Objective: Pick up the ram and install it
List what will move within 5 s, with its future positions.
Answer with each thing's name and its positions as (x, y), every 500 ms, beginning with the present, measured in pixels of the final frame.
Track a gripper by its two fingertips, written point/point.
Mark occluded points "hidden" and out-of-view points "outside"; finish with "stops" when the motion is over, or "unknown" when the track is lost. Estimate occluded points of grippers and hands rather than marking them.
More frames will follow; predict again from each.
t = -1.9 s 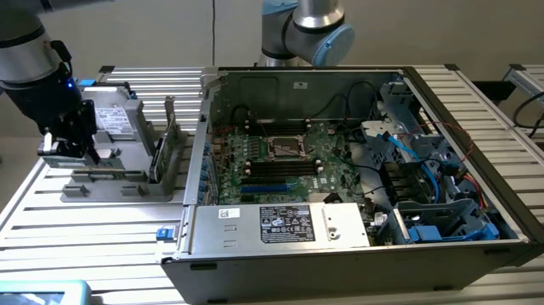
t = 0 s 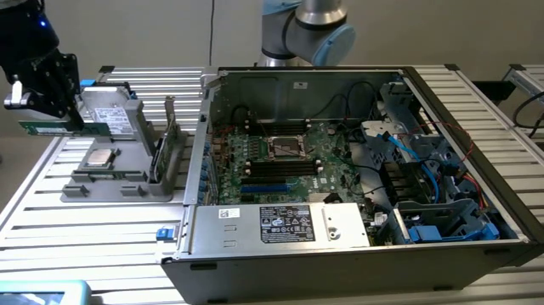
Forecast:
green RAM stick: (65, 129) (72, 119) (80, 110) (93, 103) (105, 96) (120, 91) (135, 88) (152, 87) (169, 88) (186, 88) (203, 88)
gripper: (76, 128)/(75, 129) (84, 118)/(83, 120) (92, 108)/(91, 110) (103, 99)/(103, 101) (117, 93)/(116, 94) (132, 87)/(131, 89) (148, 86)/(147, 87) (165, 85)/(164, 87) (181, 85)/(181, 86) (198, 85)/(197, 86) (214, 85)/(214, 86)

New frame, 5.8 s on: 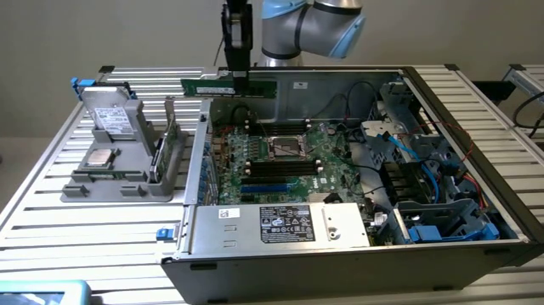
green RAM stick: (230, 89) (245, 91) (260, 94) (275, 96) (282, 99) (283, 103) (285, 106) (286, 109) stops
gripper: (240, 86)/(240, 88) (256, 90)/(256, 91) (272, 92)/(272, 93) (286, 93)/(287, 95) (298, 98)/(298, 99) (298, 103)/(298, 104) (297, 107)/(298, 108) stops

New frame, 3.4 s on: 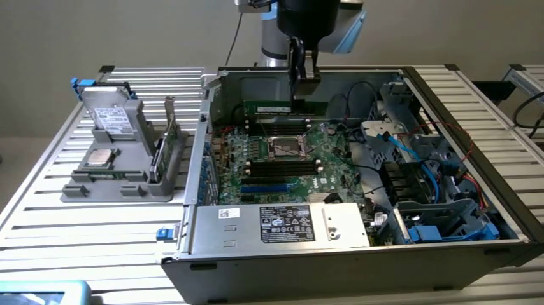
green RAM stick: (286, 108) (285, 109) (285, 110) (284, 111) (284, 112) (285, 114) (285, 116) (286, 118) (287, 121) stops
gripper: (296, 106)/(296, 107) (295, 104)/(295, 105) (294, 105)/(294, 106) (294, 105)/(294, 106) (294, 108)/(294, 109) (293, 112)/(294, 113) (294, 114)/(294, 115) (295, 116)/(295, 117) (297, 118)/(297, 119) (297, 121)/(297, 122) (298, 123)/(299, 124)

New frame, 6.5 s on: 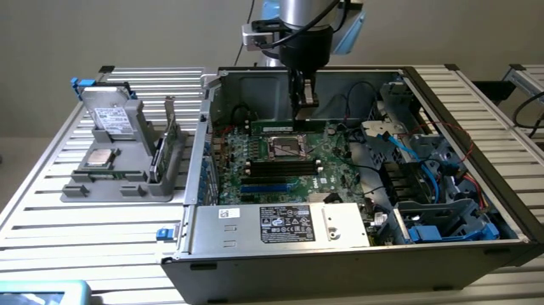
green RAM stick: (288, 128) (288, 131) (287, 135) (287, 138) (287, 141) (287, 144) (286, 147) (287, 149) (287, 151) stops
gripper: (297, 126)/(298, 127) (297, 129)/(297, 131) (297, 133)/(297, 134) (296, 137)/(296, 138) (296, 140)/(296, 141) (295, 143)/(296, 145) (295, 145)/(296, 147) (295, 148)/(296, 149) stops

